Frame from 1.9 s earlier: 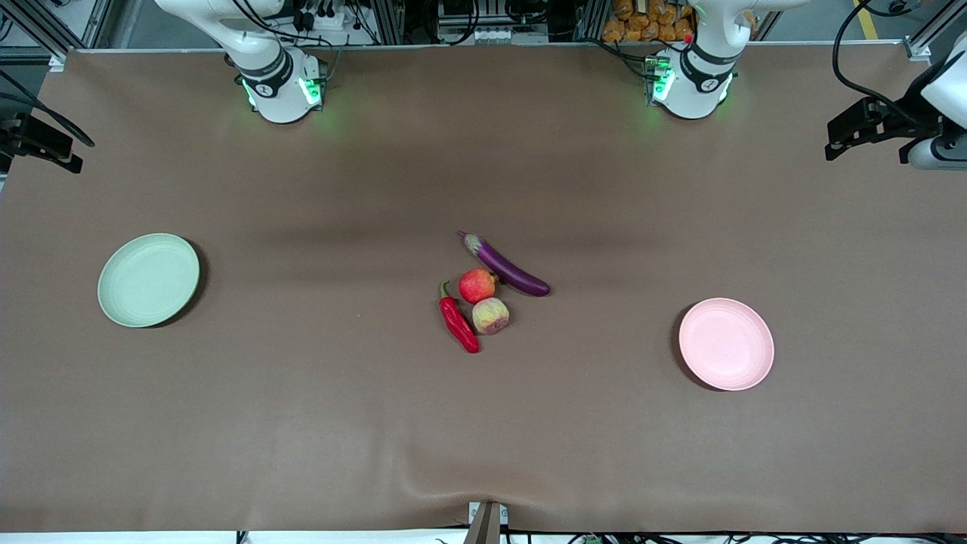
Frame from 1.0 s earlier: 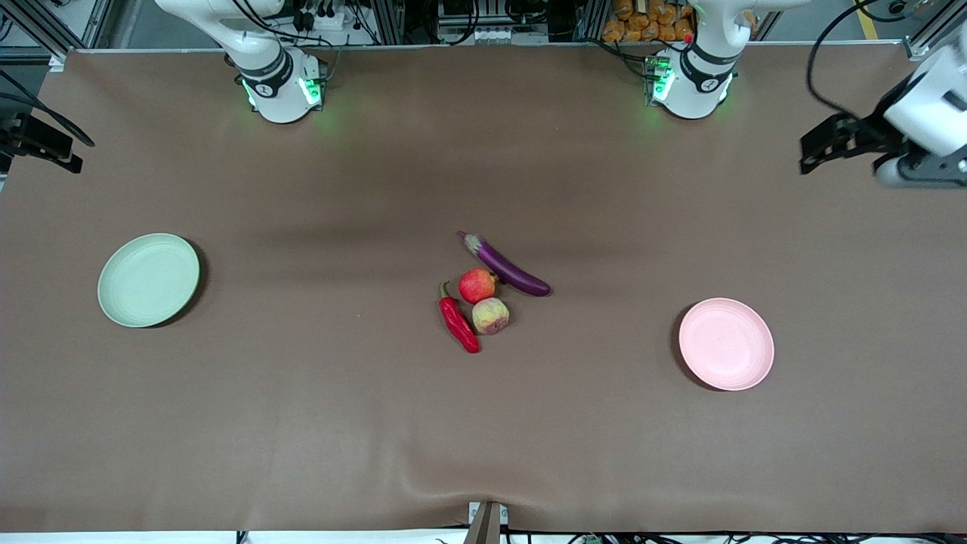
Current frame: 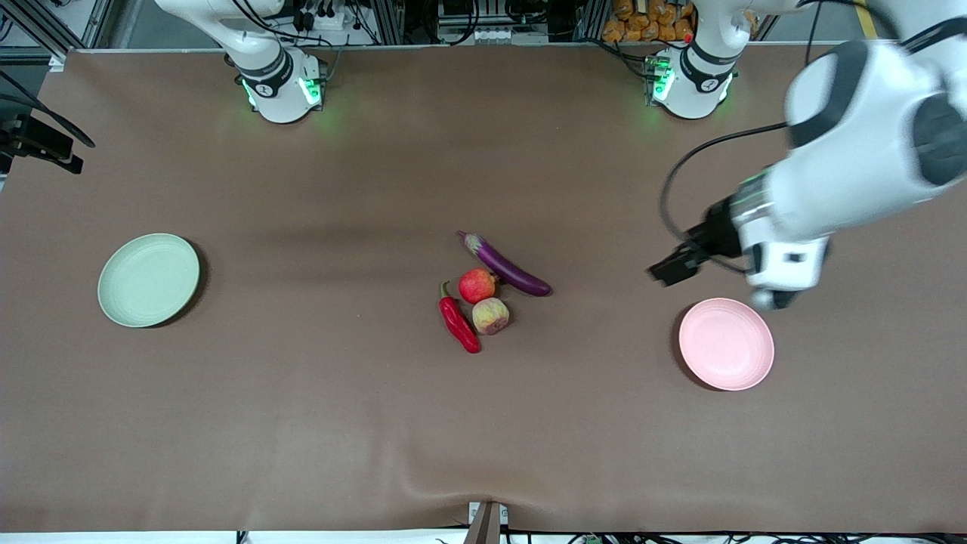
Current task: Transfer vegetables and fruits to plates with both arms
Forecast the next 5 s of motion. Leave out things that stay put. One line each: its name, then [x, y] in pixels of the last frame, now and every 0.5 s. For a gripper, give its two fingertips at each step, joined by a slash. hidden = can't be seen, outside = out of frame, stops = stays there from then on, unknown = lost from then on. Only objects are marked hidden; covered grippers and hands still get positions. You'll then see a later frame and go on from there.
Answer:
purple eggplant: [508, 267] [508, 267] [508, 267] [508, 267] [508, 267] [508, 267] [508, 267] [508, 267] [514, 263] [554, 261] [645, 296]
robot's left gripper: [648, 276]/[682, 240] [554, 305]/[576, 263] [505, 335]/[511, 293] [492, 339]/[492, 300] [503, 331]/[515, 295] [520, 306]/[539, 271] [523, 302]/[540, 268] [524, 301]/[538, 272] [529, 292]/[537, 279] [565, 288]/[576, 275] [699, 340]/[706, 325]
robot's right gripper: [12, 167]/[79, 168] [14, 168]/[80, 169] [15, 170]/[81, 171] [15, 170]/[81, 171] [15, 170]/[81, 171] [15, 169]/[81, 170] [15, 169]/[81, 170] [21, 175]/[86, 176] [49, 194]/[109, 195] [71, 210]/[128, 211] [157, 234]/[203, 239]

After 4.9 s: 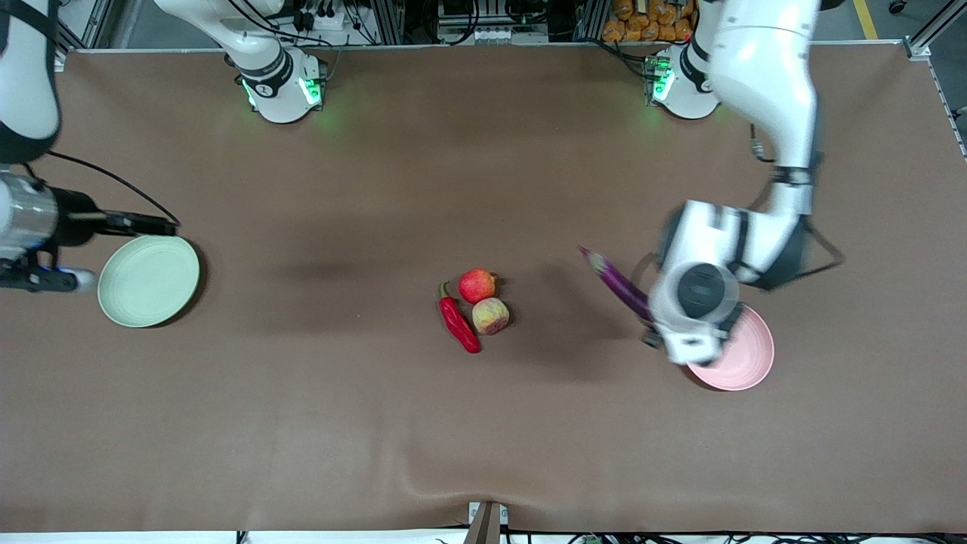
purple eggplant: [627, 292] [689, 308] [751, 324] [756, 335] [743, 335] [737, 339] [734, 346] [732, 351] hidden hidden [731, 352]
red pomegranate: [478, 286] [478, 286] [478, 286] [478, 286] [478, 286] [478, 286] [478, 286] [477, 284] [463, 266] [396, 246] [273, 239]
robot's left gripper: [656, 325]/[665, 310] [773, 363]/[779, 348] [783, 362]/[796, 352] [772, 380]/[786, 372] [751, 382]/[765, 376] [742, 386]/[758, 381] [720, 393]/[753, 384] [718, 398]/[760, 386] [716, 386]/[759, 371] [624, 360]/[662, 337] [539, 329]/[564, 294]
robot's right gripper: [125, 227]/[173, 229] [262, 238]/[307, 250] [375, 241]/[415, 256] [433, 256]/[469, 271] [450, 270]/[484, 285] [457, 271]/[491, 286] [461, 275]/[492, 290] [466, 275]/[493, 287] [461, 255]/[486, 271] [391, 232]/[422, 248] [248, 235]/[284, 243]

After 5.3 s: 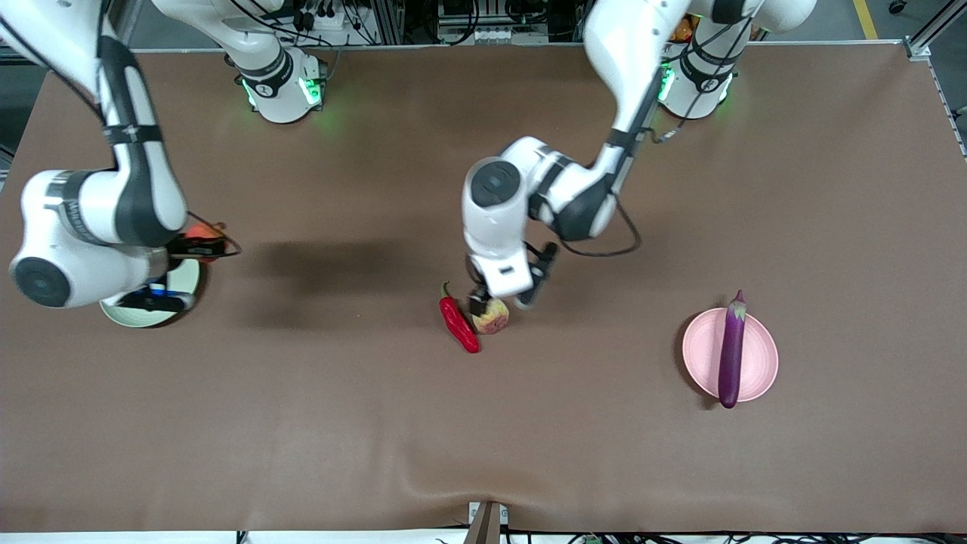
red pomegranate: [202, 240] [128, 252] [135, 252] [143, 251] stops
red chili pepper: [458, 322] [458, 322] [458, 322] [458, 322] [463, 323] [494, 331] [585, 357] hidden [697, 345] [701, 346] [706, 347]
robot's left gripper: [482, 310]/[502, 274] [441, 322]/[462, 293] [431, 323]/[454, 298] [439, 331]/[460, 311] [438, 325]/[447, 317] [473, 335]/[481, 324] [561, 355]/[570, 343] [632, 352]/[646, 346] [674, 347]/[690, 348] [691, 335]/[706, 336] [698, 329]/[713, 331]
robot's right gripper: [184, 238]/[220, 241] [106, 251]/[136, 244] [121, 255]/[152, 247] [108, 249]/[143, 242] [134, 238]/[172, 239] [202, 232]/[239, 247] [325, 250]/[360, 276] [426, 270]/[446, 306] [464, 291]/[476, 328] [473, 296]/[484, 330] [480, 303]/[489, 329]

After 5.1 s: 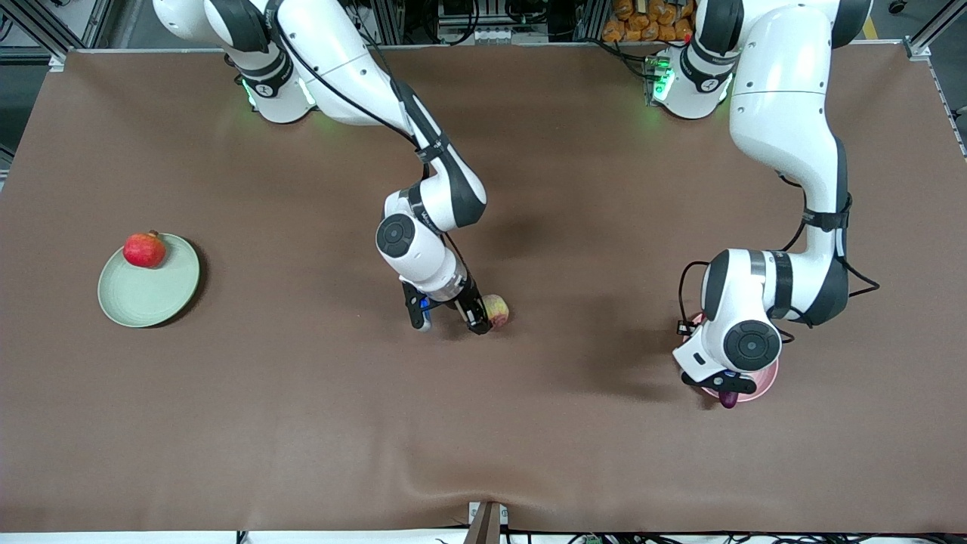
yellow-pink peach: [489, 311] [389, 281] [288, 250] [244, 252] [211, 260] [178, 269] stops
robot's left gripper: [699, 329]/[714, 331] [697, 326]/[712, 328] [692, 328]/[720, 331] [686, 331]/[732, 335] [709, 297]/[761, 298] [766, 257]/[819, 254] [775, 233]/[831, 234] [778, 196]/[840, 202] [803, 169]/[868, 174] stops
robot's right gripper: [480, 302]/[489, 326] [430, 278]/[446, 302] [275, 249]/[305, 260] [156, 260]/[185, 259] [155, 269]/[182, 268] [146, 269]/[182, 265] [127, 274]/[166, 263] [89, 280]/[137, 255] [35, 223]/[89, 213] [20, 186]/[84, 180] [23, 165]/[87, 163]

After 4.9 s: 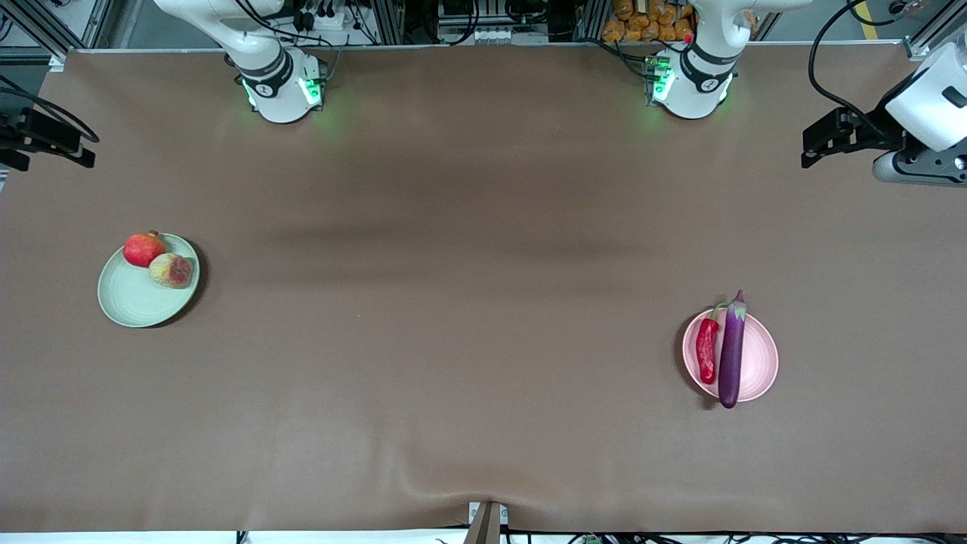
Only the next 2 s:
robot's right gripper: [31, 165]/[92, 162] [11, 162]/[77, 168] [15, 158]/[81, 166] [22, 152]/[90, 149] [21, 153]/[89, 146]

